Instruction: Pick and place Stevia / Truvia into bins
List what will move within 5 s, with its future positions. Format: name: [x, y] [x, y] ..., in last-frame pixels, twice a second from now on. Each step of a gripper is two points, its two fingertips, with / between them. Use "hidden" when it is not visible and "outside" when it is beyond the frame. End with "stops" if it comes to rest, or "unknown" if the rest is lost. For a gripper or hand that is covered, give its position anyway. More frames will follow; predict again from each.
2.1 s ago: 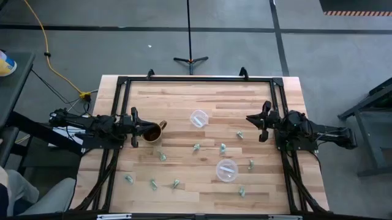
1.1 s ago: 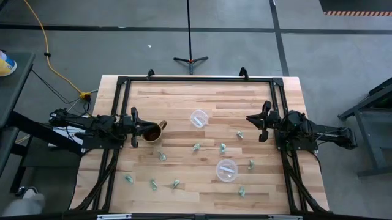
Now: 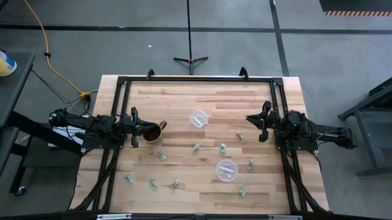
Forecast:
green sweetener packet: [240, 135] [240, 135] [240, 135] [240, 135] [240, 135] [240, 135] [240, 135] [240, 135] [235, 133] [216, 125] [203, 118]
robot's right gripper: [246, 118]/[246, 117] [246, 118]/[246, 117] [246, 118]/[246, 117] [247, 118]/[247, 117] [248, 114]/[248, 110] [237, 115]/[240, 106] [239, 135]/[240, 127] [238, 139]/[239, 131] [238, 137]/[238, 134] [214, 122]/[214, 122] [202, 116]/[202, 116]

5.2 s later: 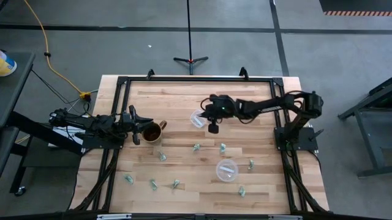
green sweetener packet: [223, 148] [223, 148] [223, 148] [223, 148] [222, 148] hidden [198, 117] [198, 118] stops
robot's right gripper: [199, 115]/[199, 115] [199, 117]/[199, 113] [216, 139]/[214, 134] [224, 148]/[220, 141] [223, 150]/[220, 144] [216, 144]/[215, 143] [198, 119]/[198, 118] [199, 120]/[198, 112] [200, 152]/[195, 144] stops

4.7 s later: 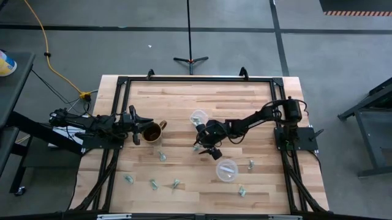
green sweetener packet: [197, 147] [197, 147] [195, 146] [193, 129] [198, 116] [199, 119] stops
robot's right gripper: [198, 154]/[194, 145] [196, 153]/[193, 146] [194, 147]/[193, 145] [191, 134]/[191, 134] [198, 115]/[198, 114] [205, 128]/[204, 120] [243, 157]/[243, 149] [250, 170]/[251, 161] [251, 169]/[251, 159] [251, 166]/[251, 162] [243, 154]/[243, 154]

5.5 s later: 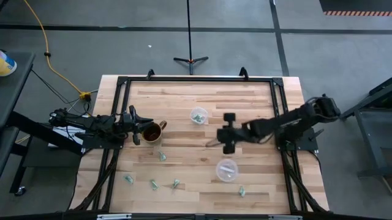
green sweetener packet: [242, 192] [242, 192] [242, 192] [242, 192] [242, 192] [242, 192] hidden hidden hidden [228, 187] [225, 174]
robot's right gripper: [218, 132]/[218, 132] [202, 115]/[202, 115] [198, 114]/[198, 112] [198, 120]/[197, 111] [217, 151]/[216, 142] [241, 192]/[239, 184] [243, 197]/[240, 186] [242, 195]/[241, 185] [240, 198]/[240, 198] [226, 179]/[226, 179] [224, 173]/[223, 166]

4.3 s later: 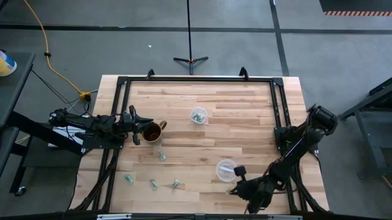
green sweetener packet: [228, 192] [226, 179] [224, 169] stops
robot's left gripper: [152, 118]/[153, 121] [152, 118]/[153, 121] [152, 118]/[153, 121] [152, 118]/[153, 121] [152, 118]/[153, 121] [152, 117]/[153, 121] [158, 125]/[156, 137] [179, 142]/[176, 153] [176, 166]/[173, 177] [176, 179]/[174, 189] [177, 179]/[176, 189]
robot's right gripper: [230, 193]/[230, 193] [225, 174]/[224, 171] [221, 162]/[221, 155] [235, 130]/[235, 130] [244, 125]/[244, 124] [243, 126]/[243, 125] [243, 121]/[243, 121] stops

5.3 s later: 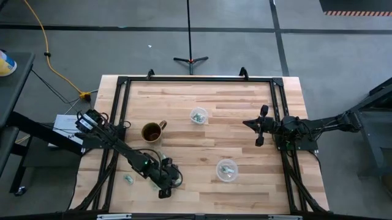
green sweetener packet: [176, 183] [192, 171] [208, 162] [224, 168] [227, 174] stops
green sweetener packet: [162, 156] [162, 156] [162, 156] [162, 156] [162, 156] [162, 156] [162, 156] hidden hidden hidden [216, 163]
robot's left gripper: [177, 178]/[177, 186] [184, 171]/[184, 172] [209, 159]/[208, 160] [224, 165]/[224, 167] [229, 171]/[227, 173] [225, 166]/[220, 174] [177, 153]/[175, 161] [162, 150]/[159, 157] [163, 151]/[160, 158] [171, 159]/[171, 161] [214, 161]/[213, 162]

